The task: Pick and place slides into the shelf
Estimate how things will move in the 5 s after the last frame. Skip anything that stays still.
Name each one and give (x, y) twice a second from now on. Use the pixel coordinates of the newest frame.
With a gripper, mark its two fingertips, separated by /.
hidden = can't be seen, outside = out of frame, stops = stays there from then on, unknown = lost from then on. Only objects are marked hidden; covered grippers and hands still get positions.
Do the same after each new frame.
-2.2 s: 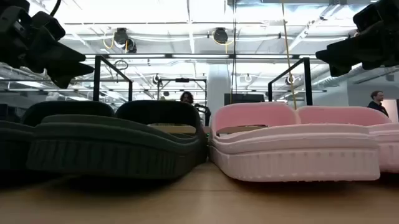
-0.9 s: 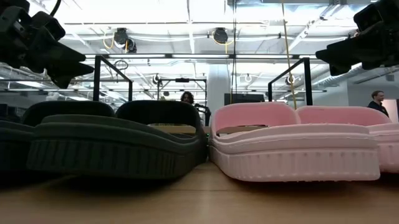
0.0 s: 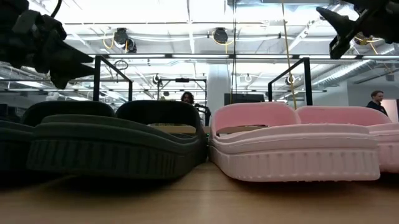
robot's left gripper: (99, 72)/(95, 61) (91, 44)/(83, 21) outside outside outside outside outside stops
robot's right gripper: outside/(317, 4) outside outside outside outside outside outside outside outside outside outside

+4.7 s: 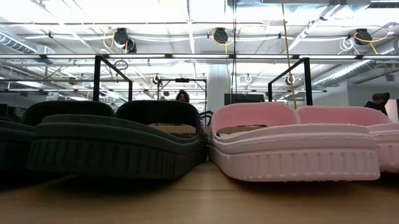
pink slide sandal: (368, 137) (368, 137) (368, 137) (368, 137) (368, 137) (368, 137) (368, 137) (368, 137) (368, 137) (368, 137) (366, 125)
robot's right gripper: outside outside outside/(382, 36) (348, 83)/(332, 78) (342, 93)/(328, 87) (346, 114)/(336, 104) (332, 129)/(327, 119) (340, 139)/(333, 129) (336, 137)/(330, 128) (336, 138)/(330, 129) (332, 133)/(332, 132)

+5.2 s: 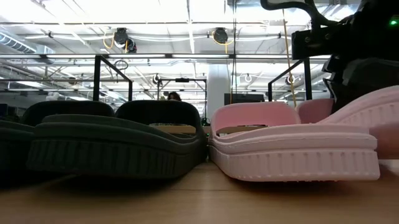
pink slide sandal: (365, 119) (356, 69) (308, 25) (280, 41) (273, 71) (270, 93) (274, 99) (278, 108) (275, 109) stops
robot's right gripper: (332, 133)/(332, 132) (350, 65)/(350, 65) outside (256, 64)/(256, 64) (258, 90)/(258, 90) (258, 91)/(258, 91) (262, 99)/(262, 99) (264, 106)/(264, 106) (261, 105)/(261, 105) (261, 109)/(261, 108) (261, 112)/(261, 108)

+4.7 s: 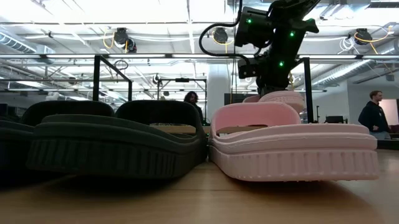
robot's right gripper: (261, 111)/(261, 109) (265, 114)/(264, 108) (268, 114)/(267, 108) (272, 102)/(271, 98) (272, 103)/(272, 99) (271, 103)/(270, 100) (271, 99)/(271, 97) (267, 76)/(267, 77) (273, 15)/(267, 28) outside outside

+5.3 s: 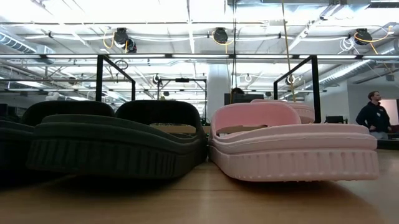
pink slide sandal: (291, 144) (291, 144) (291, 144) (291, 144) (291, 144) (291, 144) (291, 144) (291, 142) (298, 129) (286, 45) (242, 40)
robot's left gripper: outside outside outside (266, 27)/(282, 17) (252, 75)/(266, 79) (246, 86)/(259, 96) (257, 93)/(272, 103) (241, 114)/(252, 128) (265, 115)/(266, 115) (255, 44)/(255, 44) (225, 49)/(225, 49)

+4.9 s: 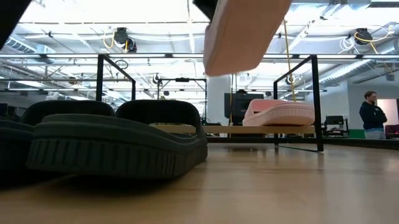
pink slide sandal: (244, 28) (233, 86) (234, 94) (235, 105) (236, 110) stops
robot's left gripper: (228, 37)/(228, 37) (226, 84)/(226, 84) (228, 90)/(228, 90) (229, 102)/(229, 102) (230, 103)/(230, 103) (230, 102)/(230, 102) (231, 103)/(232, 105) (228, 103)/(230, 108) (226, 103)/(230, 109) (227, 100)/(232, 110) (223, 69)/(230, 75)

